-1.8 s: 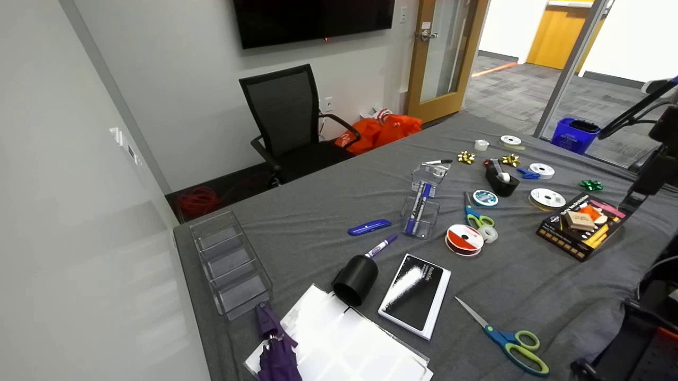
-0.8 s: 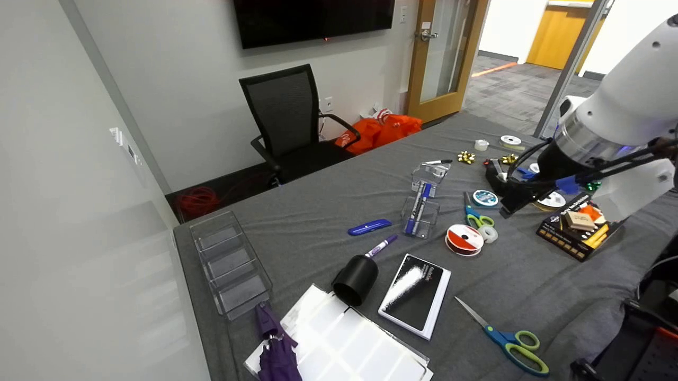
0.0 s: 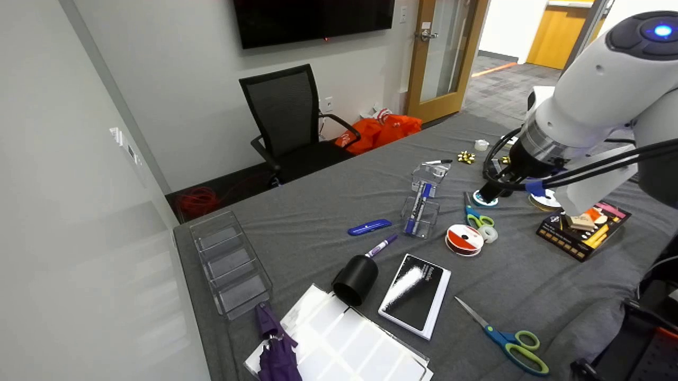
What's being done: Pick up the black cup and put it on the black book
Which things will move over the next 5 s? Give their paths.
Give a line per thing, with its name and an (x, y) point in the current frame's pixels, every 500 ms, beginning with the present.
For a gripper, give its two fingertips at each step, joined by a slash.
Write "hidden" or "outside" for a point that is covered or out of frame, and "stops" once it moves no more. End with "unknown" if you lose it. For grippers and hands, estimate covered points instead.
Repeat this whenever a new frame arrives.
gripper: (517, 175)/(486, 197) (508, 171)/(475, 198) (469, 183)/(439, 213) (424, 204)/(403, 236) (413, 207)/(394, 240) (407, 217)/(389, 252) (384, 240)/(368, 276) (367, 253)/(353, 289) (359, 263)/(346, 300) (363, 254)/(350, 289) (374, 247)/(365, 273)

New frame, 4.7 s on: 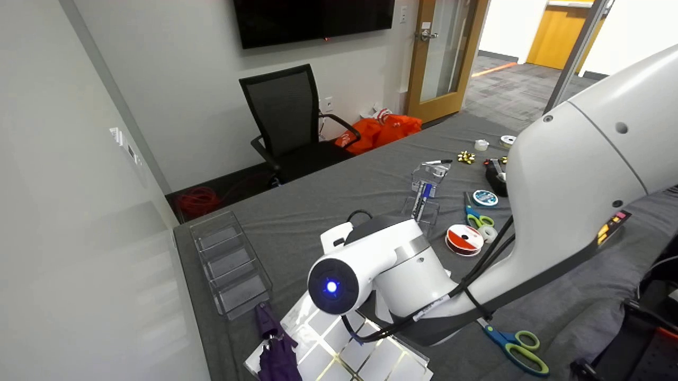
black cup: hidden hidden hidden hidden hidden (382, 275) (405, 287) (416, 291) (421, 286) (429, 279) (435, 269)
gripper: (370, 248)/(358, 281) (375, 249)/(368, 267) (371, 253)/(370, 257) (365, 259)/(364, 262) (367, 260)/(366, 263) (383, 256)/(382, 259) (410, 272)/(409, 275) (423, 272)/(421, 275) (425, 274)/(424, 277) (437, 266)/(436, 268) (448, 259)/(447, 260)

